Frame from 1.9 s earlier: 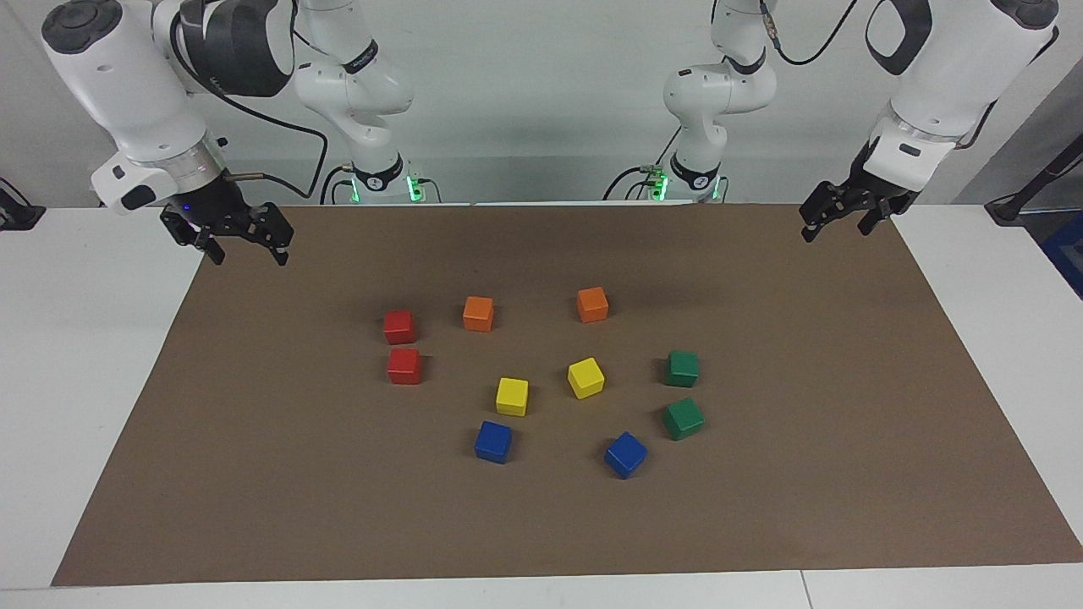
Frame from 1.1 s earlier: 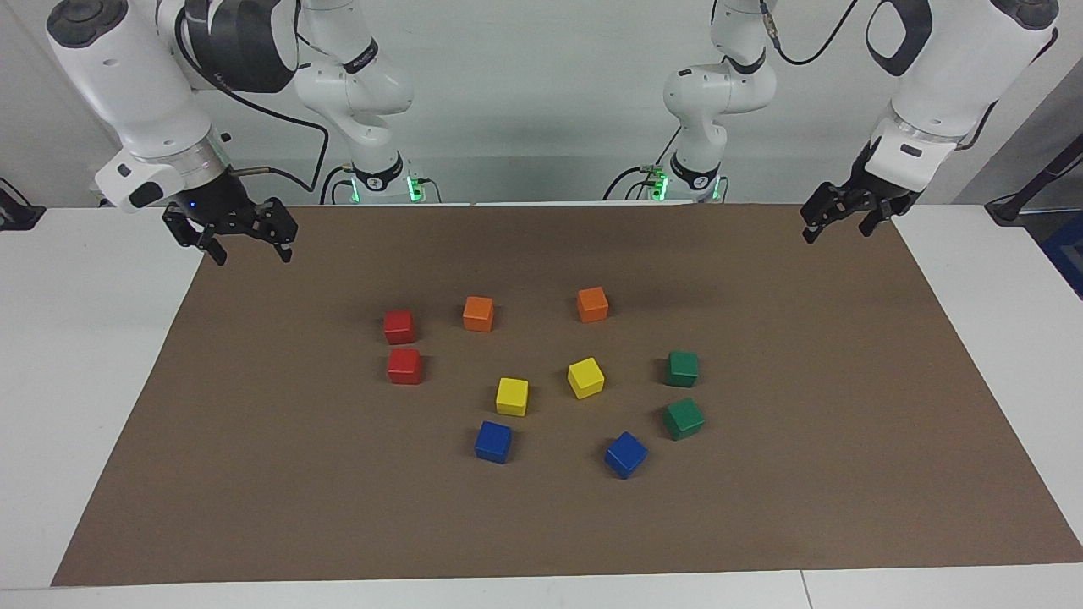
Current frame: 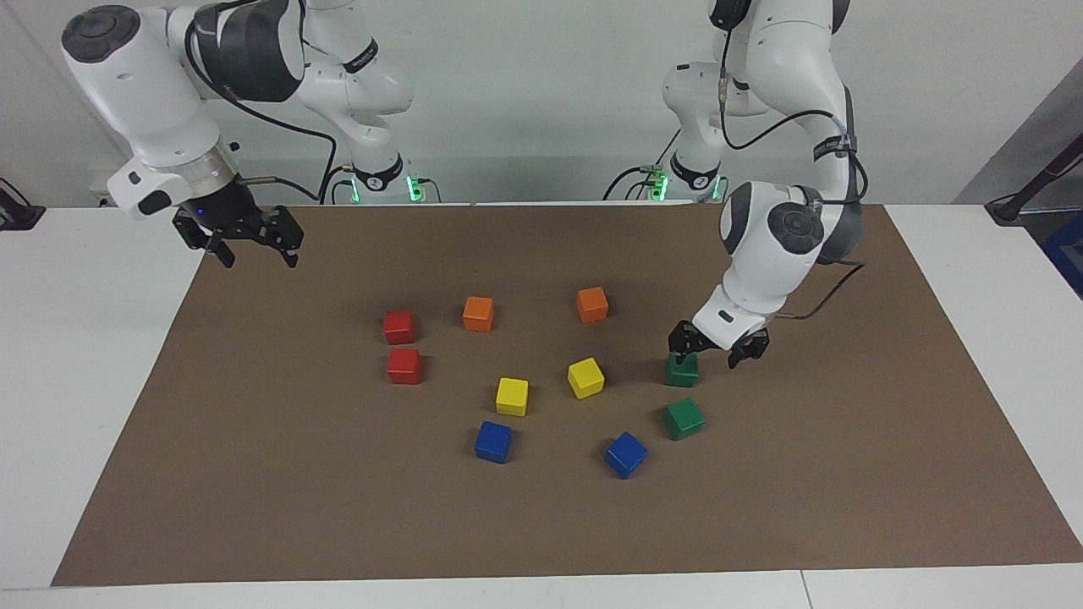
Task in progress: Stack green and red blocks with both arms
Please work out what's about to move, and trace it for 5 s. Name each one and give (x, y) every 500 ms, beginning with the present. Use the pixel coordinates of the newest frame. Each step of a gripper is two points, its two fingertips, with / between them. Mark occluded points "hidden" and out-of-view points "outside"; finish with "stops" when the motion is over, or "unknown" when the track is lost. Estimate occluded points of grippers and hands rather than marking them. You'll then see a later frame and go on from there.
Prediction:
red block: (399, 326) (399, 326) (399, 326) (399, 326) (399, 326) (399, 326) (374, 321) (281, 340) (274, 360) (285, 365) (289, 365)
green block: (682, 367) (682, 367) (682, 367) (681, 368) (707, 365) (820, 348) (852, 359) (849, 366) stops
robot's left gripper: (681, 362)/(729, 365) (670, 378)/(716, 381) (657, 376)/(702, 378) (655, 378)/(686, 379) (675, 378)/(701, 378) (810, 359)/(836, 358) (837, 368)/(863, 368) (833, 377)/(857, 376) (826, 375)/(863, 375) (828, 363)/(878, 367) (689, 386)/(734, 376)
robot's right gripper: (233, 263)/(292, 263) (307, 300)/(359, 299) (343, 312)/(391, 310) (364, 321)/(411, 318) (373, 324)/(418, 321) (378, 325)/(418, 322) (372, 322)/(398, 320) (246, 333)/(276, 331) (258, 362)/(287, 360) (271, 363)/(298, 361) (273, 364)/(300, 362)

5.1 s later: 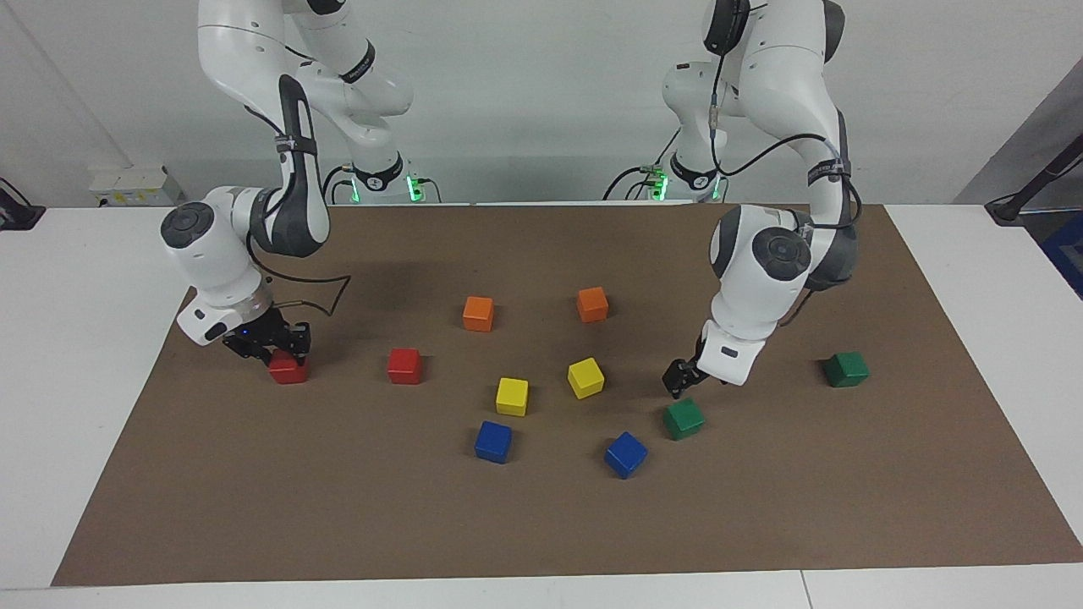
red block: (404, 365) (404, 365) (404, 365) (404, 365) (404, 365) (403, 365) (399, 365) (373, 352) (281, 339) (282, 350) (271, 352)
green block: (684, 418) (684, 418) (684, 418) (685, 419) (699, 413) (764, 385) (835, 355) (870, 352) (868, 358) (865, 349) (869, 357)
robot's left gripper: (678, 395)/(722, 381) (676, 418)/(714, 397) (673, 433)/(709, 411) (674, 440)/(701, 424) (677, 437)/(700, 425) (763, 394)/(789, 386) (840, 360)/(868, 360) (856, 366)/(885, 368) (851, 373)/(880, 375) (852, 361)/(879, 363) (856, 371)/(883, 372)
robot's right gripper: (273, 364)/(300, 362) (257, 348)/(306, 343) (326, 327)/(377, 328) (358, 345)/(405, 351) (377, 352)/(422, 359) (378, 355)/(423, 359) (386, 356)/(416, 357) (357, 339)/(386, 340) (266, 330)/(298, 328) (267, 341)/(297, 340) (258, 341)/(288, 341)

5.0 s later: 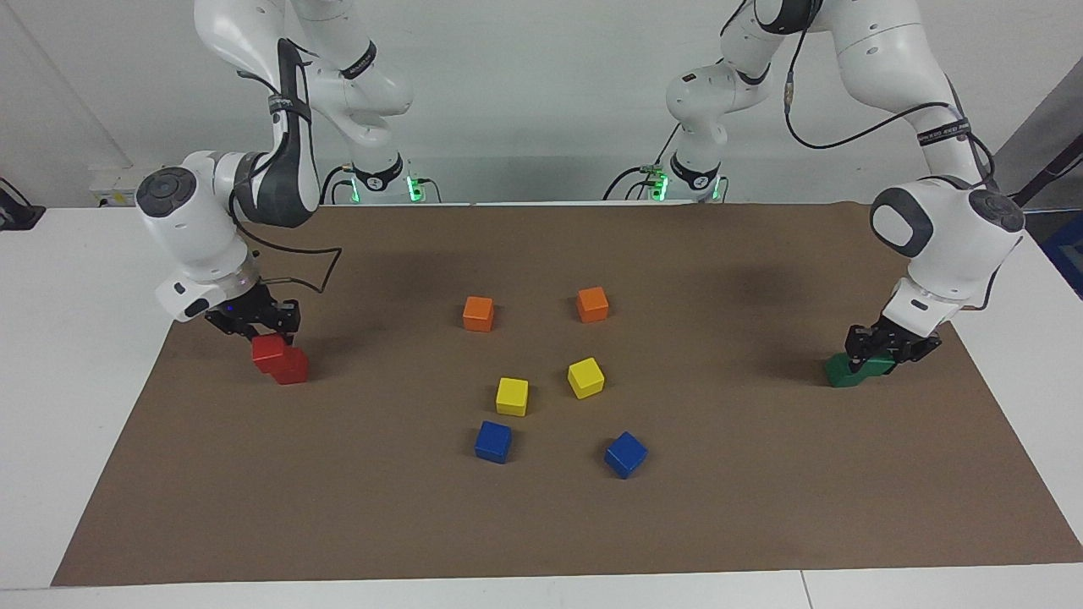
robot's left gripper: (856, 370)/(884, 371) (847, 371)/(874, 372) (839, 366)/(886, 367) (859, 343)/(909, 345) (863, 297)/(913, 291) (852, 261)/(901, 253) (838, 255)/(888, 248) (816, 256)/(869, 249) (813, 248)/(865, 242) stops
robot's right gripper: (258, 341)/(289, 341) (261, 339)/(290, 339) (264, 338)/(293, 338) (264, 339)/(292, 340) (265, 339)/(294, 340) (266, 339)/(294, 340) (254, 336)/(302, 338) (256, 332)/(304, 334) (249, 293)/(303, 294) (227, 228)/(287, 228) (217, 231)/(279, 232)

